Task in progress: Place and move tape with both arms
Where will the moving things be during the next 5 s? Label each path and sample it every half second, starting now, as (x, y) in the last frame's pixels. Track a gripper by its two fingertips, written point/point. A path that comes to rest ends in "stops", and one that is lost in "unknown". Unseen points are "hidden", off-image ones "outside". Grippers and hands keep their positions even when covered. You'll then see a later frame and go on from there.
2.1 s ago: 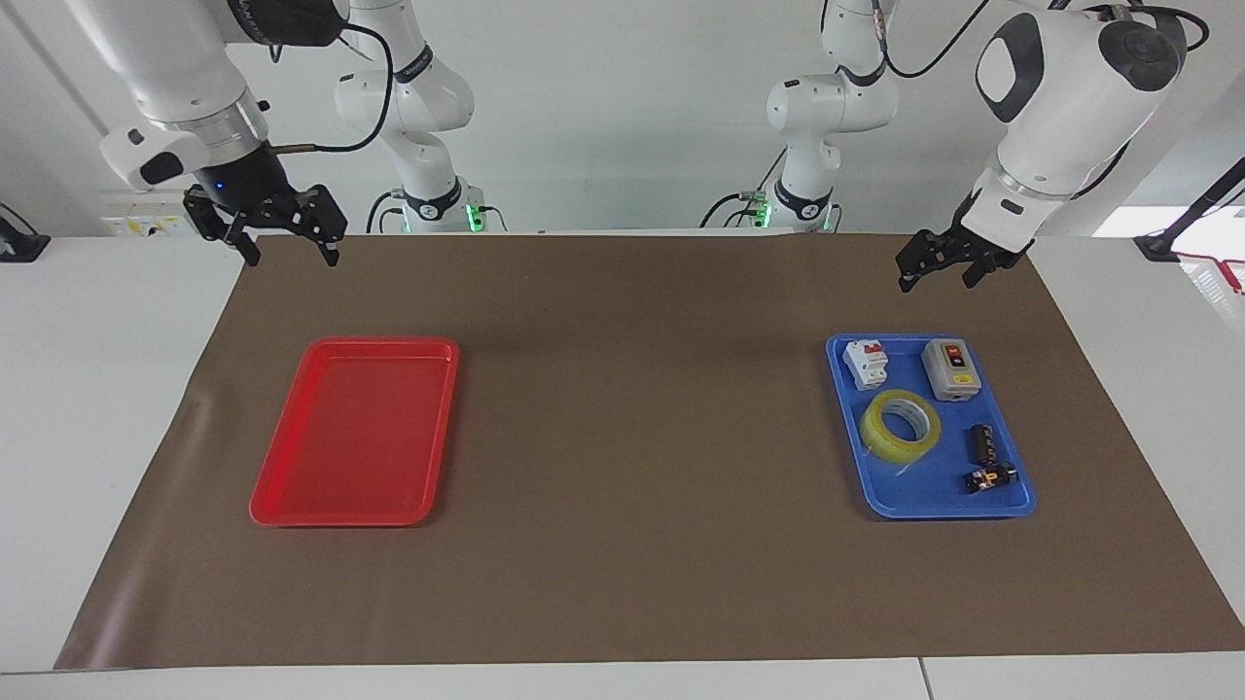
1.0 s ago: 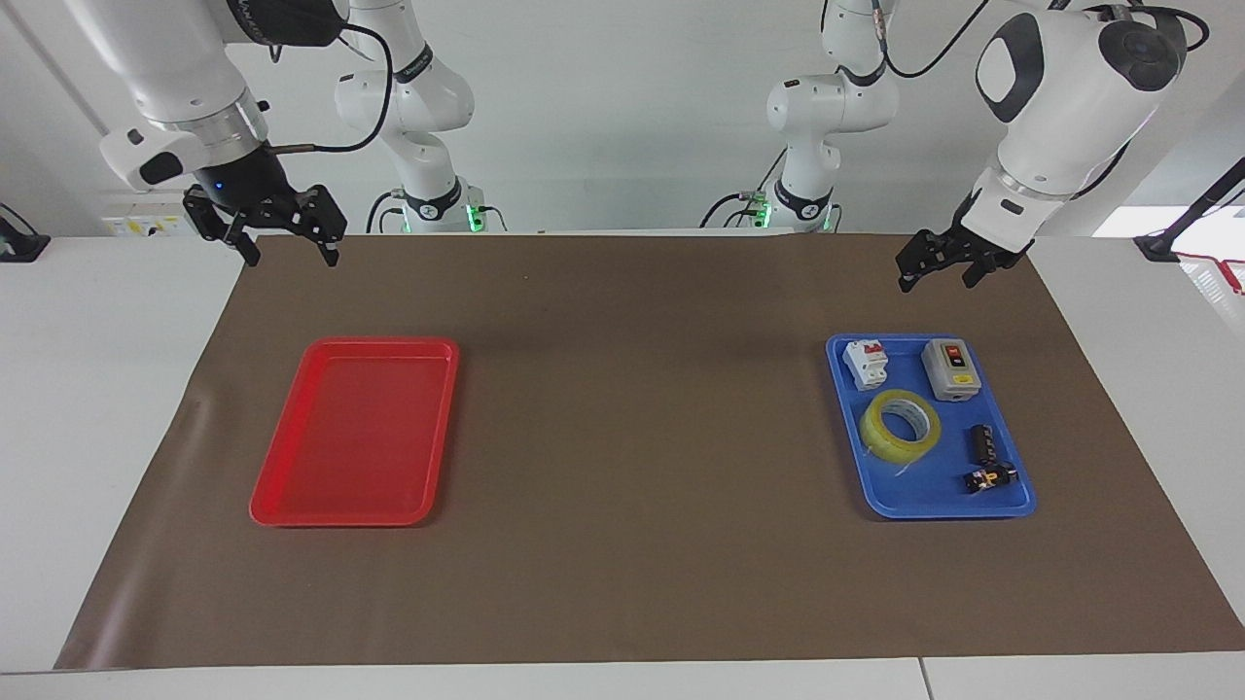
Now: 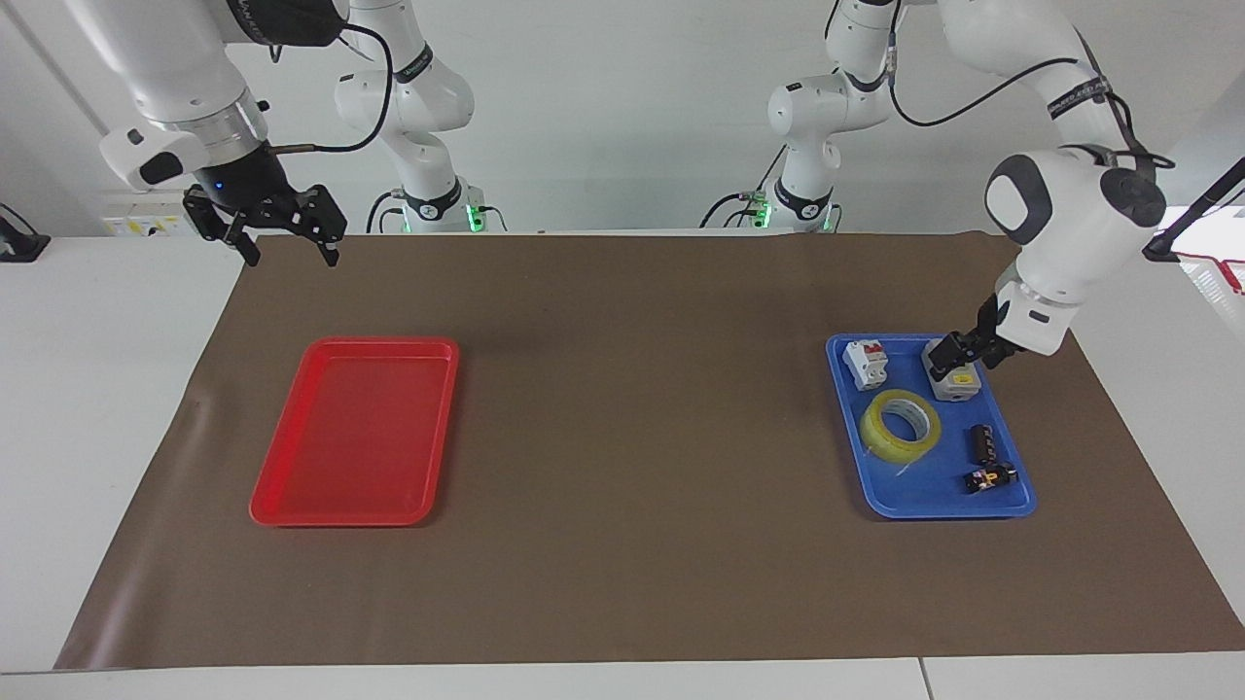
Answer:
yellow tape roll: (901, 426) (901, 426) (893, 427) (827, 418) (680, 422) (642, 430) stops
robot's left gripper: (942, 374)/(991, 362) (916, 418)/(959, 407) (917, 418)/(929, 415) (878, 403)/(889, 399) (690, 409)/(700, 404) (663, 420)/(674, 415) (761, 411)/(808, 385) (928, 314)/(984, 298) (907, 281)/(965, 270) stops
robot's right gripper: (256, 259)/(330, 260) (256, 259)/(330, 260) (256, 259)/(330, 260) (256, 259)/(330, 260) (251, 260)/(324, 261) (249, 267)/(322, 268) (274, 278)/(347, 275) (451, 356)/(516, 357) (571, 424)/(630, 424) (592, 440)/(646, 434) (591, 448)/(642, 436)

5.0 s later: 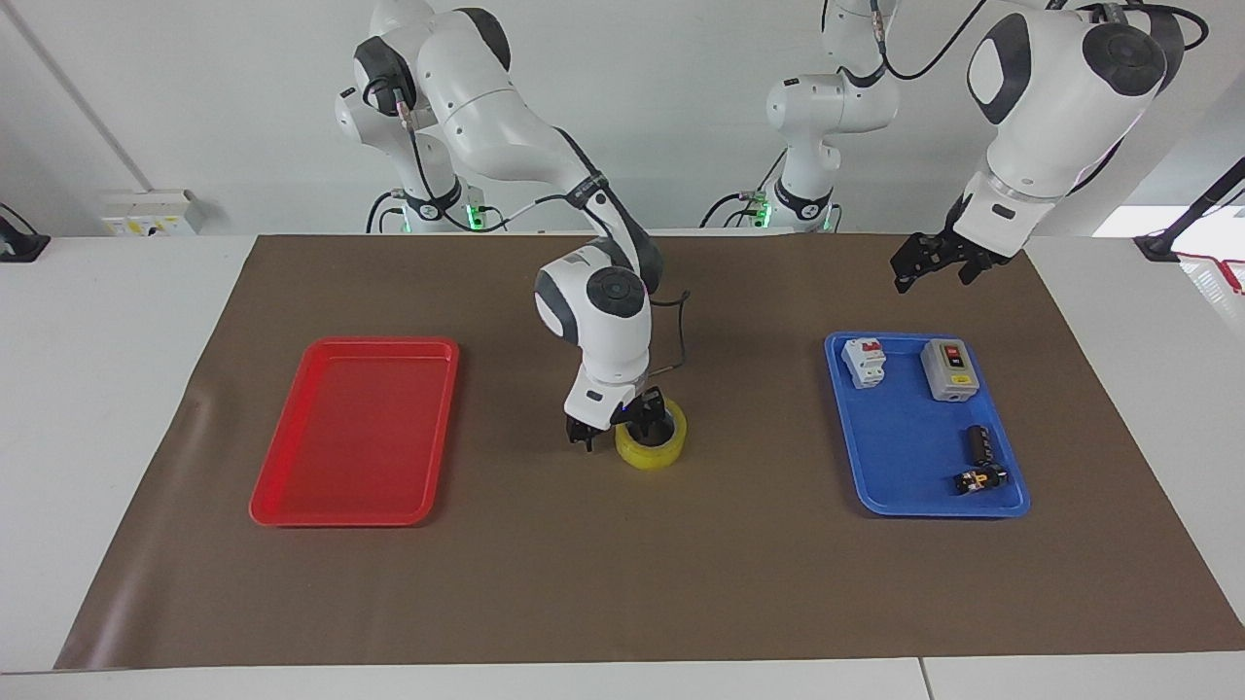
yellow tape roll: (650, 432) (649, 432) (595, 436) (424, 425) (353, 423) (353, 412) stops
robot's right gripper: (591, 448)/(642, 435) (607, 447)/(631, 441) (556, 450)/(570, 449) (371, 437)/(387, 434) (312, 441)/(326, 437) (324, 433)/(337, 429) (318, 432)/(346, 424) (261, 378)/(327, 375) (237, 251)/(306, 260) (240, 234)/(310, 244) (241, 239)/(316, 242)

